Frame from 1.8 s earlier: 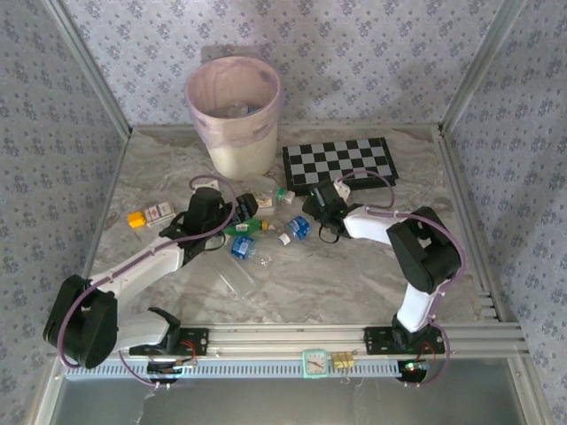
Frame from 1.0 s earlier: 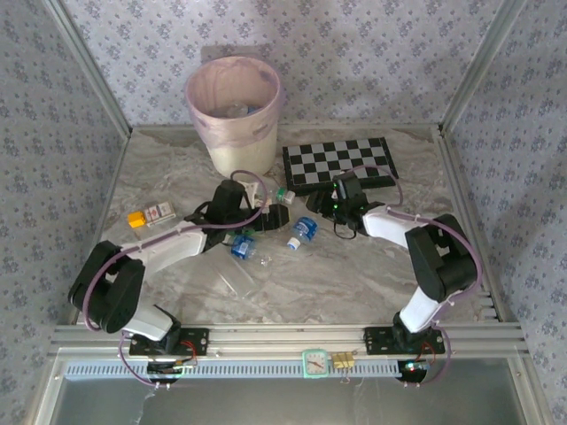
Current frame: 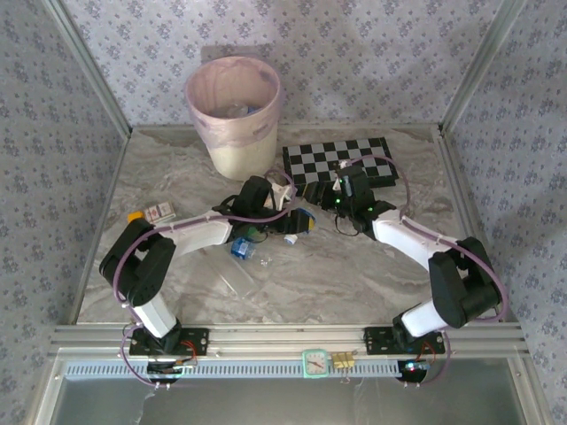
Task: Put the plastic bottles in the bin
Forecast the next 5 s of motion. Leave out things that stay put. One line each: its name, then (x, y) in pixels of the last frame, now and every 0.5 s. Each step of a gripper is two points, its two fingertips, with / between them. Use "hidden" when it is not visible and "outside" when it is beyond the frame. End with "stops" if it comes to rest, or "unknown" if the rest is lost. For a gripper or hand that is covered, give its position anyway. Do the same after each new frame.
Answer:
blue-label plastic bottle: (304, 220) (301, 205) (291, 162) (259, 92) (233, 75) (243, 97) (246, 107) (241, 111) stops
robot's left gripper: (301, 226)/(311, 225) (299, 225)/(309, 224) (295, 181)/(307, 181) (247, 92)/(262, 93) (224, 85)/(240, 83) (222, 102)/(245, 100) (216, 98)/(245, 94) (197, 138)/(227, 132) (185, 203)/(212, 190) (183, 210)/(207, 193) (184, 216)/(207, 198)
robot's right gripper: (307, 191)/(321, 196) (319, 179)/(341, 188) (332, 188)/(357, 199) (330, 195)/(355, 205) (335, 197)/(360, 208) (337, 200)/(362, 210) (329, 202)/(355, 211) (270, 232)/(296, 227) (249, 256)/(268, 238) (253, 267)/(265, 247) (258, 266)/(265, 251)

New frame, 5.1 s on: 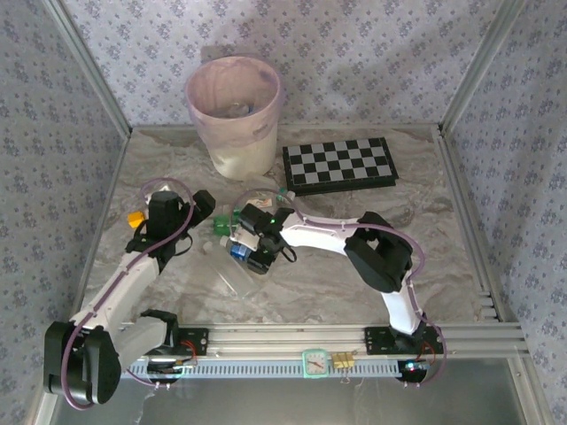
blue-label plastic bottle: (245, 254) (245, 217) (243, 202) (240, 195) (234, 178) (225, 134) (215, 89) (224, 87) (236, 95) (243, 101) (243, 102)
robot's left gripper: (185, 216)/(207, 198) (196, 203)/(214, 184) (213, 195)/(229, 180) (223, 196)/(239, 182) (231, 195)/(242, 186) (221, 172)/(233, 164) (203, 91)/(220, 87) (218, 56)/(235, 54) (222, 86)/(247, 83) (217, 79)/(250, 78) (211, 182)/(242, 179)
robot's right gripper: (258, 266)/(265, 251) (252, 236)/(263, 223) (244, 217)/(256, 208) (237, 215)/(248, 207) (236, 218)/(248, 209) (237, 222)/(257, 206) (256, 225)/(278, 210) (271, 219)/(296, 206) (283, 222)/(309, 210) (287, 220)/(313, 208) (299, 211)/(327, 204)

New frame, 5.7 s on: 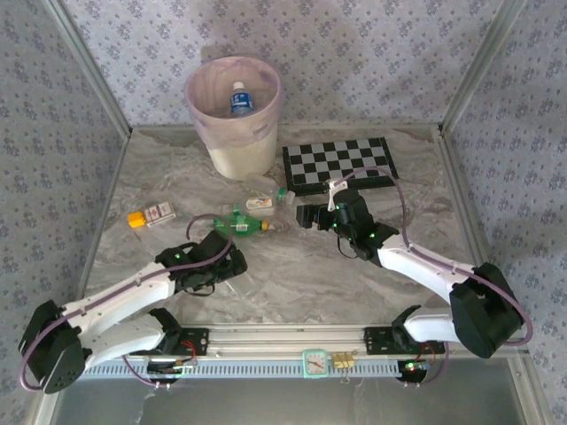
tall clear plastic bottle: (231, 271) (232, 271) (229, 271) (210, 247) (176, 185) (189, 73) (208, 87) (223, 100) (220, 104) stops
robot's left gripper: (209, 277)/(239, 264) (216, 277)/(246, 265) (220, 276)/(239, 268) (207, 262)/(222, 253) (169, 188)/(184, 178) (179, 72)/(197, 69) (211, 76)/(226, 75) (212, 85)/(239, 80) (193, 95)/(223, 89) (184, 193)/(210, 179) (180, 239)/(199, 217)
robot's right gripper: (301, 207)/(329, 204) (301, 208)/(329, 205) (301, 208)/(330, 205) (301, 208)/(330, 205) (301, 208)/(329, 206) (301, 207)/(330, 204) (305, 205)/(334, 202) (306, 207)/(335, 204) (298, 214)/(327, 210) (250, 223)/(272, 211) (236, 230)/(255, 213)

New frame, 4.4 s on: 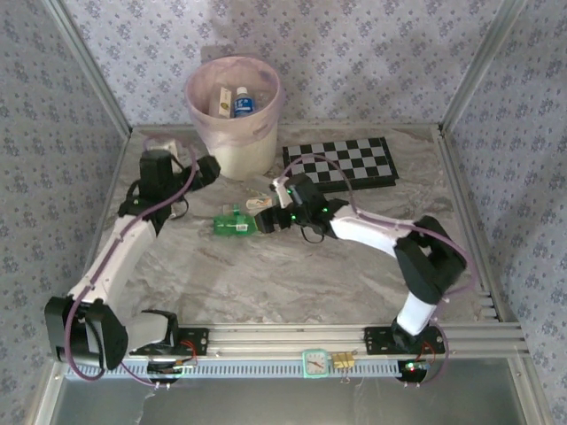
green bottle with yellow cap: (239, 226) (239, 226) (237, 227) (234, 228) (232, 228) (241, 214) (241, 200) (240, 198) (232, 191) (214, 169) (228, 81)
robot's left gripper: (186, 174)/(213, 162) (179, 231)/(199, 210) (181, 237)/(199, 215) (181, 241)/(198, 219) (186, 242)/(202, 219) (187, 213)/(200, 191) (215, 198)/(233, 182) (217, 194)/(233, 181) (219, 190)/(231, 181) (198, 158)/(212, 149) (210, 65)/(225, 59)
robot's right gripper: (259, 220)/(282, 209) (239, 227)/(259, 211) (234, 241)/(253, 222) (236, 245)/(251, 228) (234, 240)/(244, 229) (242, 228)/(254, 218) (238, 212)/(250, 204) (233, 216)/(244, 208) (227, 219)/(244, 205) (253, 211)/(274, 198) (281, 207)/(306, 197)

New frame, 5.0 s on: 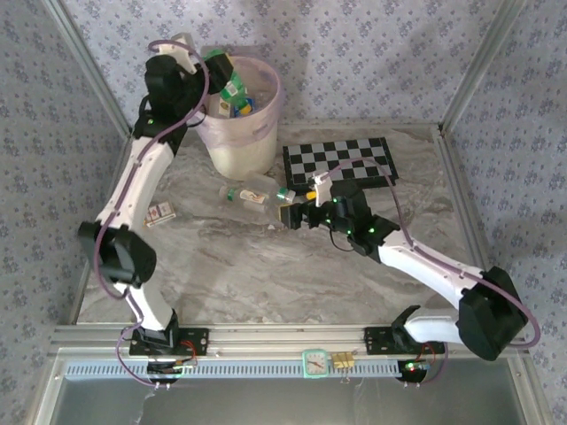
green bottle with yellow cap: (228, 81) (239, 79) (237, 97) (239, 107) stops
clear bottle with cream label: (247, 198) (247, 198) (247, 198) (247, 198) (247, 198) (248, 199) (249, 199) (247, 199) (244, 198) (238, 200) (227, 202)
robot's left gripper: (210, 64)/(225, 58) (224, 62)/(237, 55) (219, 74)/(243, 61) (192, 102)/(220, 91) (191, 186)/(215, 171) (189, 227)/(207, 205) (189, 225)/(206, 203) (192, 222)/(206, 199) (194, 217)/(206, 194) (211, 213)/(225, 191) (222, 204)/(231, 190)
robot's right gripper: (282, 207)/(307, 197) (296, 210)/(323, 201) (296, 211)/(323, 201) (289, 213)/(315, 203) (261, 202)/(284, 192) (243, 208)/(265, 195) (242, 214)/(261, 198) (245, 217)/(259, 205) (250, 220)/(262, 210) (241, 219)/(253, 210) (234, 223)/(245, 215)

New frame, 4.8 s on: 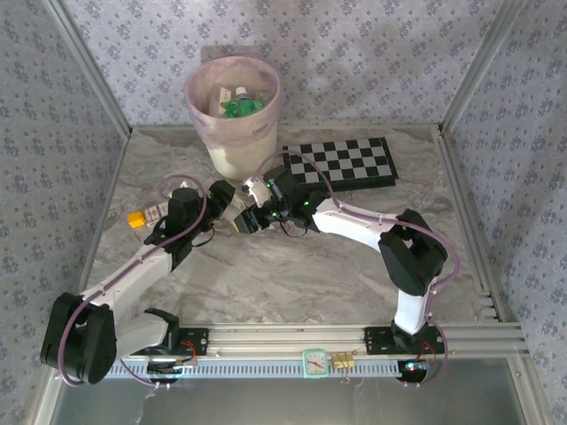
clear bottle with cream label: (233, 205) (219, 198) (195, 154) (182, 83) (199, 75) (204, 88) (209, 101) stops
robot's left gripper: (217, 207)/(230, 187) (221, 202)/(229, 190) (177, 154)/(188, 143) (162, 60)/(179, 53) (197, 74)/(211, 69) (191, 76)/(216, 66) (191, 113)/(215, 102) (188, 197)/(209, 181) (191, 229)/(209, 209) stops
robot's right gripper: (236, 223)/(246, 214) (232, 226)/(247, 214) (250, 221)/(273, 204) (267, 216)/(293, 200) (275, 217)/(301, 202) (277, 218)/(304, 204) (274, 206)/(300, 193) (267, 200)/(290, 185) (260, 196)/(280, 182) (257, 198)/(275, 185) (258, 204)/(269, 195)

